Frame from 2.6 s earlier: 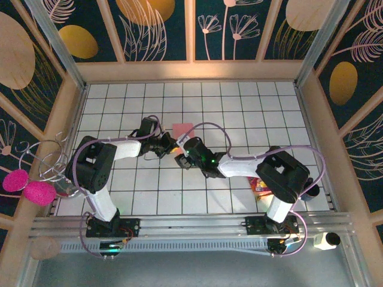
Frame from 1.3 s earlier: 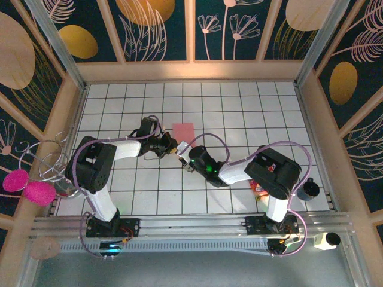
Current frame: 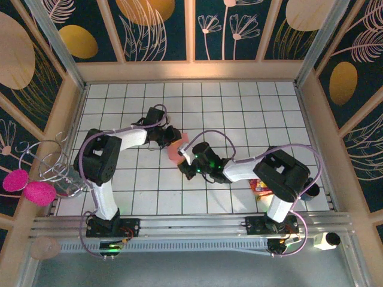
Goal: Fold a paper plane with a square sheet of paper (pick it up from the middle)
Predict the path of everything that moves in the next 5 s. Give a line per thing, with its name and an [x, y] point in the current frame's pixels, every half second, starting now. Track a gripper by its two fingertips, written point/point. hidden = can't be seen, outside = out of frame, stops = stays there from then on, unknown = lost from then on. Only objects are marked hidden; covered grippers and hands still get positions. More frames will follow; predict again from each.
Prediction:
robot's left gripper: [177, 140]/[180, 138] [176, 142]/[177, 142] [176, 143]/[177, 142] [176, 142]/[177, 142] [176, 142]/[177, 142] [176, 143]/[177, 142] [175, 140]/[177, 139] [174, 147]/[176, 145] [176, 152]/[178, 151] [174, 154]/[176, 153] [174, 155]/[176, 154]
robot's right gripper: [178, 164]/[178, 164] [182, 160]/[182, 160] [184, 158]/[184, 158] stops

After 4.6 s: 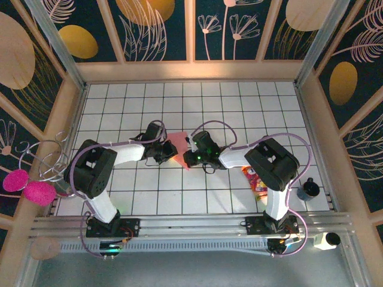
robot's right gripper: [185, 157]/[185, 157] [183, 157]/[186, 156] [185, 152]/[188, 152] [178, 157]/[178, 157] [179, 159]/[179, 159] [180, 161]/[180, 161] [182, 162]/[182, 162] [189, 169]/[189, 169] [192, 157]/[192, 157] [184, 153]/[184, 153] [186, 158]/[186, 158]

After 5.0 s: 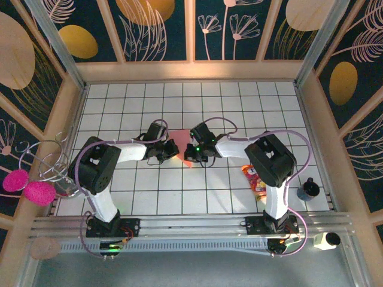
robot's left gripper: [177, 153]/[177, 153] [179, 151]/[179, 151] [179, 154]/[179, 154] [170, 149]/[171, 149] [160, 138]/[161, 138] [177, 144]/[179, 144] [176, 148]/[177, 148] [175, 148]/[176, 148] [175, 148]/[176, 148] [176, 147]/[178, 145] [165, 145]/[171, 140]
robot's right gripper: [186, 158]/[186, 158] [186, 159]/[186, 159] [186, 159]/[186, 159] [186, 157]/[186, 157] [186, 157]/[186, 157] [186, 157]/[186, 157] [186, 157]/[186, 157] [182, 155]/[182, 155] [185, 161]/[185, 161] [189, 161]/[189, 161] [183, 150]/[185, 150]

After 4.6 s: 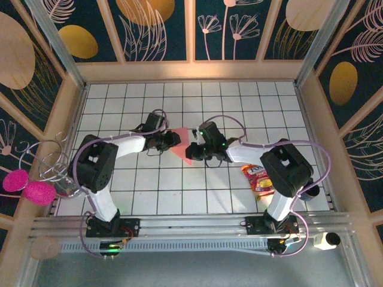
robot's left gripper: [175, 144]/[179, 142] [166, 146]/[171, 141] [168, 149]/[173, 144] [168, 149]/[173, 144] [171, 147]/[174, 143] [168, 149]/[172, 145] [171, 147]/[175, 143] [173, 146]/[176, 143] [173, 144]/[175, 143] [174, 142]/[174, 142] [171, 138]/[172, 138]
robot's right gripper: [186, 155]/[186, 155] [184, 150]/[186, 151] [184, 151]/[187, 151] [185, 151]/[187, 151] [185, 150]/[187, 151] [185, 150]/[187, 151] [185, 150]/[187, 151] [185, 150]/[187, 151] [184, 150]/[187, 151] [185, 150]/[187, 151] [181, 146]/[187, 145]

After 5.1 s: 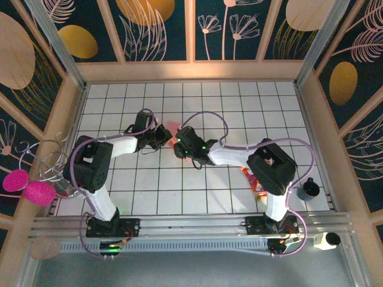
robot's left gripper: [171, 137]/[172, 137] [172, 138]/[172, 138] [172, 138]/[172, 138] [172, 138]/[172, 137] [173, 135]/[173, 135] [166, 134]/[171, 129] [157, 132]/[162, 127] [170, 145]/[174, 140] [172, 147]/[177, 142] stops
robot's right gripper: [178, 147]/[184, 146] [178, 149]/[184, 147] [180, 148]/[186, 146] [182, 147]/[188, 145] [184, 148]/[186, 147] [183, 152]/[184, 152] [185, 152]/[185, 152] [182, 153]/[182, 153] stops

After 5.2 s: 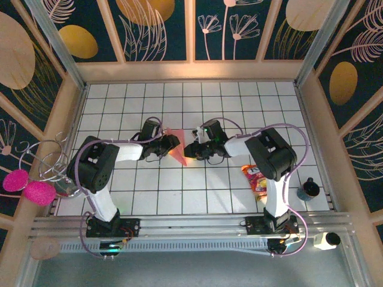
robot's left gripper: [173, 148]/[178, 144] [173, 148]/[178, 144] [173, 148]/[178, 144] [173, 148]/[178, 144] [172, 148]/[178, 143] [167, 137]/[173, 133] [175, 146]/[178, 143] [172, 154]/[176, 151] [172, 154]/[175, 151] [172, 154]/[175, 151] [171, 152]/[175, 148]

